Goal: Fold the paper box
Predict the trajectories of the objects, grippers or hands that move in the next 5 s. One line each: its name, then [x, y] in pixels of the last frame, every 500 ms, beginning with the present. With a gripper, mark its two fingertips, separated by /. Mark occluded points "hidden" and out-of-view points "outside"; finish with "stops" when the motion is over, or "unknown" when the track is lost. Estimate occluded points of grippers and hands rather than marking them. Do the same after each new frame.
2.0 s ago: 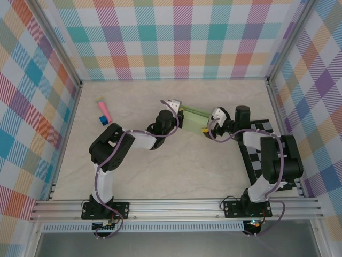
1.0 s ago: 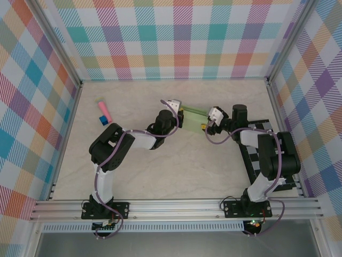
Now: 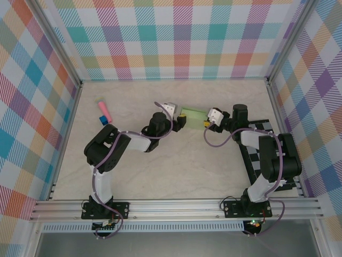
light green paper box: [194, 118] [193, 120] [189, 123] [186, 125] stops
robot's left gripper: [174, 111]/[184, 115] [164, 94]/[172, 107] [160, 98]/[169, 108] [174, 96]/[183, 105] [172, 101]/[182, 110] [171, 108]/[181, 116] [170, 107]/[180, 115] [169, 107]/[179, 114] [167, 96]/[179, 100] [162, 110]/[173, 113] [162, 109]/[174, 113]
robot's right gripper: [205, 122]/[209, 113] [204, 125]/[207, 115] [198, 129]/[200, 119] [197, 129]/[199, 119] [197, 129]/[199, 119] [197, 129]/[199, 119] [197, 131]/[199, 118] [194, 127]/[195, 117] [194, 129]/[195, 121] [194, 127]/[195, 120] [194, 130]/[196, 119]

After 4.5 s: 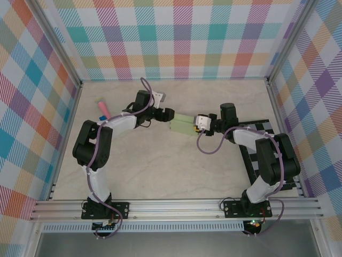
light green paper box: [185, 125] [185, 124] [185, 123] [184, 122] [184, 122] [184, 122] [184, 122] [183, 121] [180, 124] [178, 130] [178, 130]
robot's left gripper: [162, 110]/[173, 113] [162, 109]/[174, 113] [162, 109]/[174, 112] [162, 108]/[173, 111] [161, 111]/[172, 114] [160, 110]/[171, 114] [160, 110]/[171, 113] [158, 111]/[169, 114] [142, 110]/[156, 110] [114, 105]/[132, 103] [111, 118]/[129, 119]
robot's right gripper: [194, 127]/[195, 120] [194, 130]/[196, 119] [193, 131]/[195, 121] [192, 128]/[194, 120] [193, 128]/[194, 120] [192, 129]/[195, 117] [186, 121]/[188, 106] [183, 127]/[185, 115] [182, 128]/[181, 120] [179, 136]/[180, 116] [223, 121]/[242, 116]

